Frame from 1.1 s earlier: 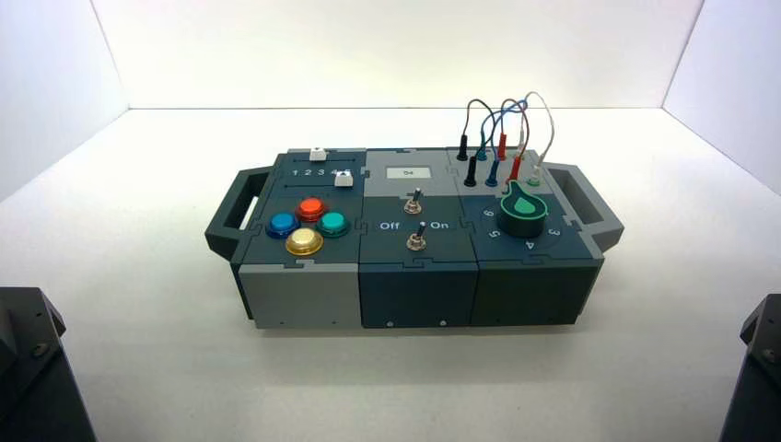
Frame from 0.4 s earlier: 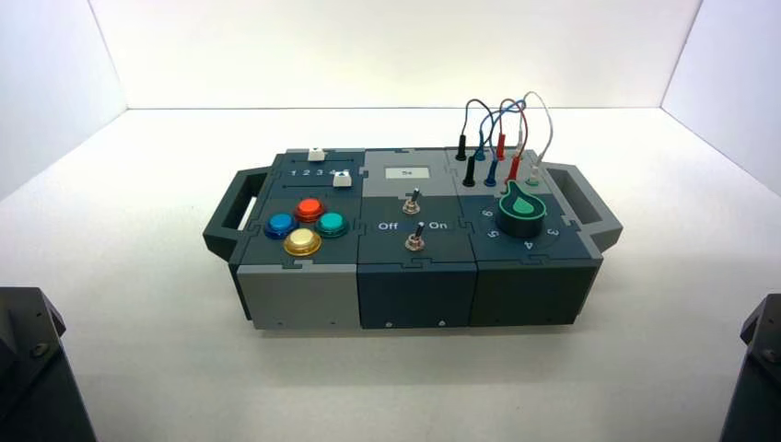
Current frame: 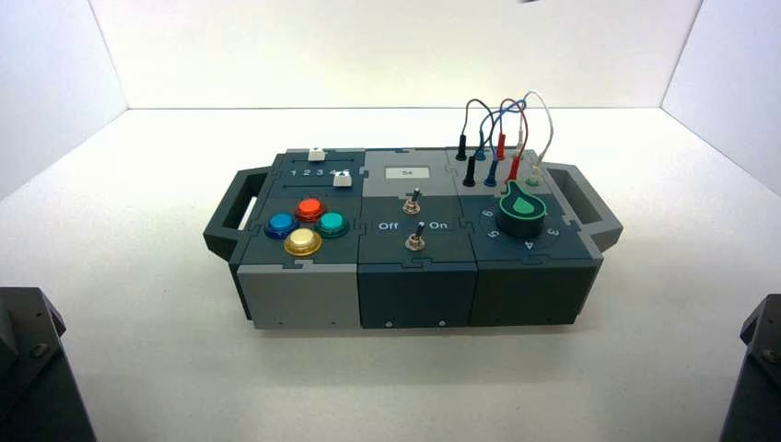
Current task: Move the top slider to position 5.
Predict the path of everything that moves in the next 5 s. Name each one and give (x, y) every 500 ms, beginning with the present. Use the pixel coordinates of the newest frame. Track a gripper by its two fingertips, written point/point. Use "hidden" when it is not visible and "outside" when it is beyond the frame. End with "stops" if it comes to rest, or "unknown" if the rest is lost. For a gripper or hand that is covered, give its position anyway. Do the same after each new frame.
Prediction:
black robot gripper: outside (371, 72)/(375, 73) (306, 115)/(310, 115) (289, 154)/(293, 154) (300, 151)/(304, 151) (311, 149)/(315, 149) (307, 148)/(310, 148) (302, 152)/(306, 152) (304, 158)/(307, 158) (307, 162)/(311, 162) (313, 164)/(317, 164)

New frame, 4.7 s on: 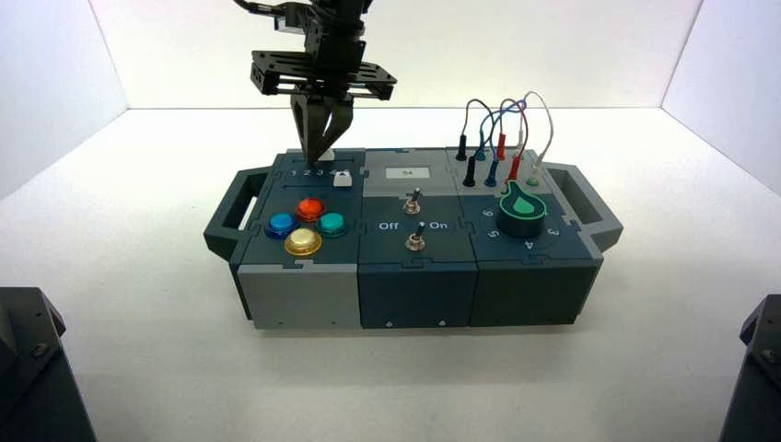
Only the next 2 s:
white slider knob: (326, 154) (334, 154) (339, 154) (342, 154) (345, 154)
black robot gripper: (309, 164)/(312, 164) (317, 164)/(320, 164) (319, 150)/(323, 150) (318, 128)/(322, 128) (317, 106)/(321, 106)

